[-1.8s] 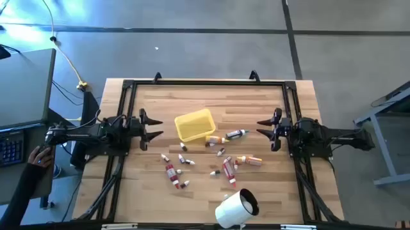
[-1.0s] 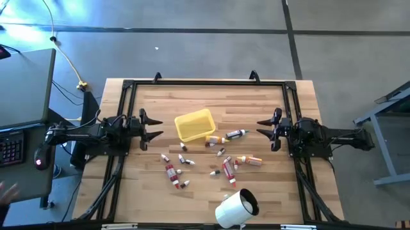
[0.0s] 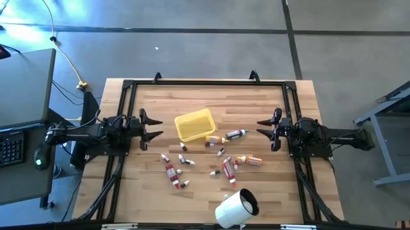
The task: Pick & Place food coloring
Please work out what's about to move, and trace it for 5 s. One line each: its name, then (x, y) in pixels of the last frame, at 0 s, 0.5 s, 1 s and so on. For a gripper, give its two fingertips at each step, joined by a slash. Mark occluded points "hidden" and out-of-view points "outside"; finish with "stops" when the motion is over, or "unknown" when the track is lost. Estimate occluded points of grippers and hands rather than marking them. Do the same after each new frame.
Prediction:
large green food coloring bottle: (236, 134) (236, 134) (236, 134) (236, 134) (236, 134) (236, 134) (236, 134) (236, 134) (236, 134) (232, 130) (224, 118)
robot's left gripper: (163, 124)/(164, 133) (163, 124)/(164, 133) (163, 124)/(164, 132) (161, 118)/(163, 125) (164, 137)/(161, 145) (164, 135)/(162, 142) (164, 133)/(162, 139) (164, 134)/(162, 141) (164, 134)/(162, 141) (164, 133)/(162, 140) (164, 130)/(163, 137)
robot's right gripper: (256, 129)/(257, 123) (256, 129)/(257, 123) (256, 129)/(257, 123) (258, 127)/(258, 121) (254, 130)/(255, 124) (247, 132)/(248, 126) (245, 133)/(245, 128) (242, 136)/(242, 130) (241, 138)/(240, 132) (237, 135)/(237, 130) (225, 118)/(225, 113)

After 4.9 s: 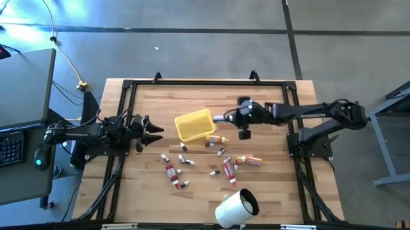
large green food coloring bottle: (224, 118) hidden hidden hidden hidden (207, 113) stops
robot's right gripper: (229, 121)/(229, 116) (214, 118)/(212, 113) (217, 116)/(214, 113) (216, 109)/(212, 107) (216, 104)/(210, 101) (220, 112)/(217, 106) (222, 139)/(222, 132) (222, 144)/(222, 137) stops

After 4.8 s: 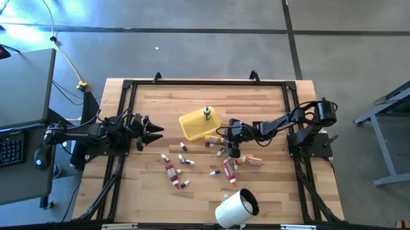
large yellow food coloring bottle: (217, 140) (216, 135) (215, 131) hidden hidden hidden hidden hidden hidden (209, 118) (209, 118)
robot's left gripper: (164, 130)/(163, 136) (164, 130)/(163, 136) (164, 130)/(163, 136) (164, 130)/(163, 136) (164, 130)/(163, 136) (164, 130)/(163, 136) (164, 130)/(163, 136) (164, 135)/(162, 142) (161, 134)/(157, 143) (172, 125)/(169, 135) (178, 154)/(173, 162)
robot's right gripper: (221, 144)/(221, 138) (219, 143)/(219, 139) (223, 139)/(223, 134) (221, 122)/(218, 118) (220, 116)/(216, 113) (221, 111)/(216, 110) (219, 108)/(213, 105) (223, 110)/(219, 105) (223, 121)/(223, 113) (231, 125)/(231, 118) (234, 130)/(236, 124)

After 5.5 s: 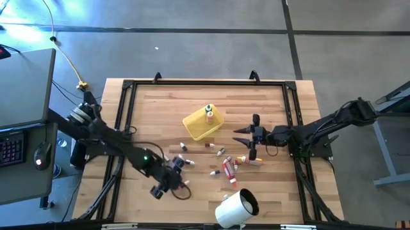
large red food coloring bottle: hidden hidden hidden hidden hidden (176, 145) (172, 116) (192, 114) (206, 117) (216, 119) (215, 120)
robot's left gripper: (181, 179)/(176, 187) (179, 181)/(173, 188) (176, 178)/(170, 185) (175, 177)/(172, 181) (186, 169)/(185, 174) (200, 144)/(201, 149) (183, 110)/(184, 116) (198, 109)/(199, 115) (210, 113)/(212, 118) (221, 115)/(223, 120) (220, 114)/(222, 119)

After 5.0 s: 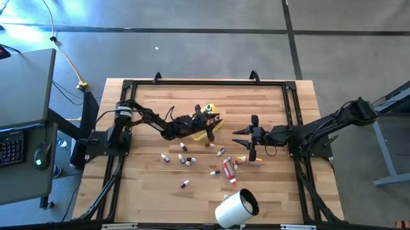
robot's left gripper: (220, 114)/(222, 119) (219, 116)/(221, 120) (219, 116)/(221, 121) (220, 115)/(223, 122) (225, 108)/(229, 115) (207, 114)/(210, 122) (199, 125)/(199, 125) (204, 122)/(204, 122) (205, 118)/(205, 118) (208, 117)/(208, 117) (202, 120)/(202, 120)
robot's right gripper: (232, 139)/(233, 134) (232, 138)/(233, 132) (232, 138)/(233, 132) (232, 138)/(233, 132) (232, 138)/(233, 132) (232, 138)/(233, 132) (233, 125)/(233, 125) (234, 116)/(234, 116) (225, 116)/(225, 116) (221, 117)/(221, 117) (222, 119)/(222, 119)

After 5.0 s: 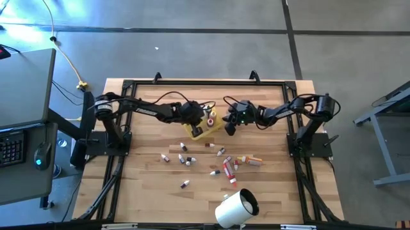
robot's left gripper: (202, 120)/(202, 120) (206, 125)/(206, 125) (203, 129)/(203, 129) (204, 129)/(204, 129) (209, 131)/(209, 131) (204, 129)/(204, 129) (189, 139)/(189, 139) (188, 157)/(188, 158) (195, 151)/(194, 158) stops
robot's right gripper: (222, 119)/(222, 119) (220, 125)/(220, 125) (219, 126)/(219, 126) (219, 126)/(219, 126) (218, 126)/(218, 126) (218, 124)/(218, 124) (226, 139)/(226, 139) (231, 149)/(231, 149) (241, 150)/(241, 144) (250, 161)/(250, 155) (248, 161)/(249, 155)

